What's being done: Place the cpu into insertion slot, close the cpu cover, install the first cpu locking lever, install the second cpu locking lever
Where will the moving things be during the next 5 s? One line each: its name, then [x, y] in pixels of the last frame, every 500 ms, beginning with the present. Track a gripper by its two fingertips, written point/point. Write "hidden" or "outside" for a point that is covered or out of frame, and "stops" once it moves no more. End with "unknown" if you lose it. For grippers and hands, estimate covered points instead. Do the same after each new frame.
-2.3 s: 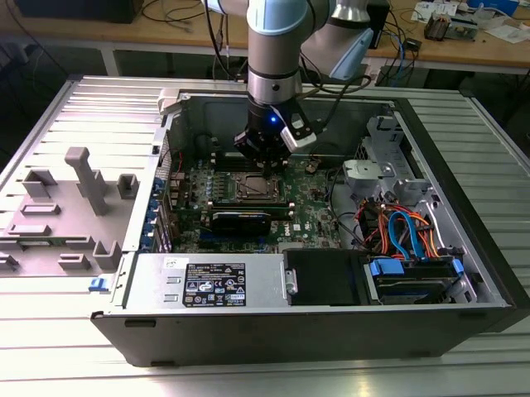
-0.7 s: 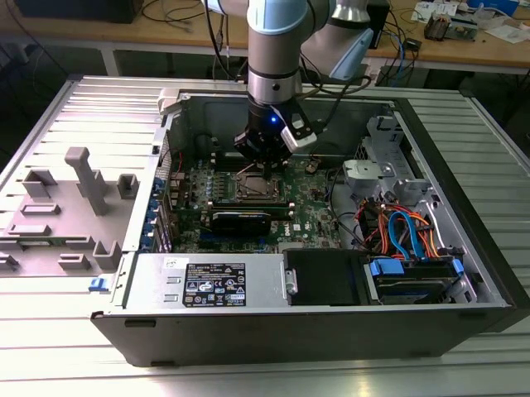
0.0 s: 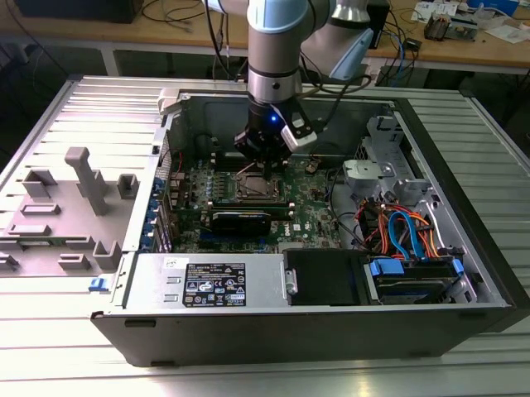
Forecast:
gripper: [265, 174]/[265, 174] [265, 174]/[265, 174] [264, 176]/[264, 176] [261, 175]/[261, 175] [259, 172]/[259, 172] [253, 172]/[253, 172] [247, 171]/[247, 171] [246, 167]/[245, 167] [247, 165]/[247, 165] [250, 163]/[249, 163] [252, 162]/[252, 162]

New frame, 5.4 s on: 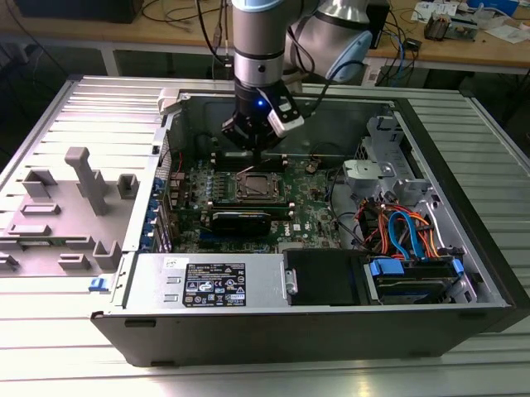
gripper: [255, 162]/[255, 162] [258, 163]/[258, 163] [261, 164]/[261, 164] [262, 164]/[262, 164] [262, 165]/[262, 165] [264, 167]/[263, 167] stops

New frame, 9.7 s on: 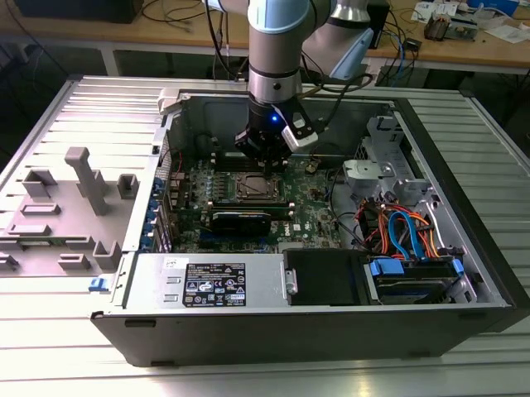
gripper: [266, 173]/[266, 173] [266, 173]/[266, 173] [266, 172]/[266, 172] [266, 172]/[266, 172] [267, 177]/[266, 177] [267, 180]/[267, 180] [267, 181]/[267, 181] [267, 178]/[267, 178] [268, 177]/[268, 177] [268, 181]/[268, 181] [267, 186]/[267, 186]

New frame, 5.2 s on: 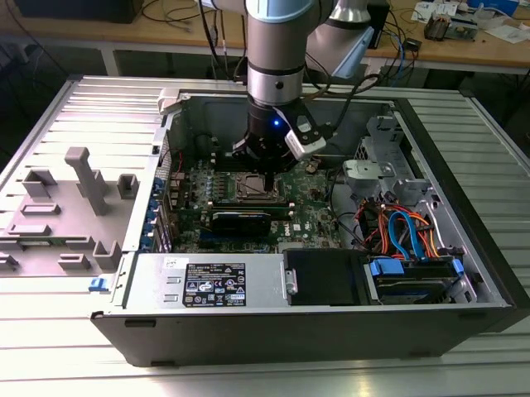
gripper: [267, 187]/[267, 187] [262, 185]/[261, 185] [259, 190]/[259, 190] [255, 193]/[254, 193] [250, 195]/[249, 195] stops

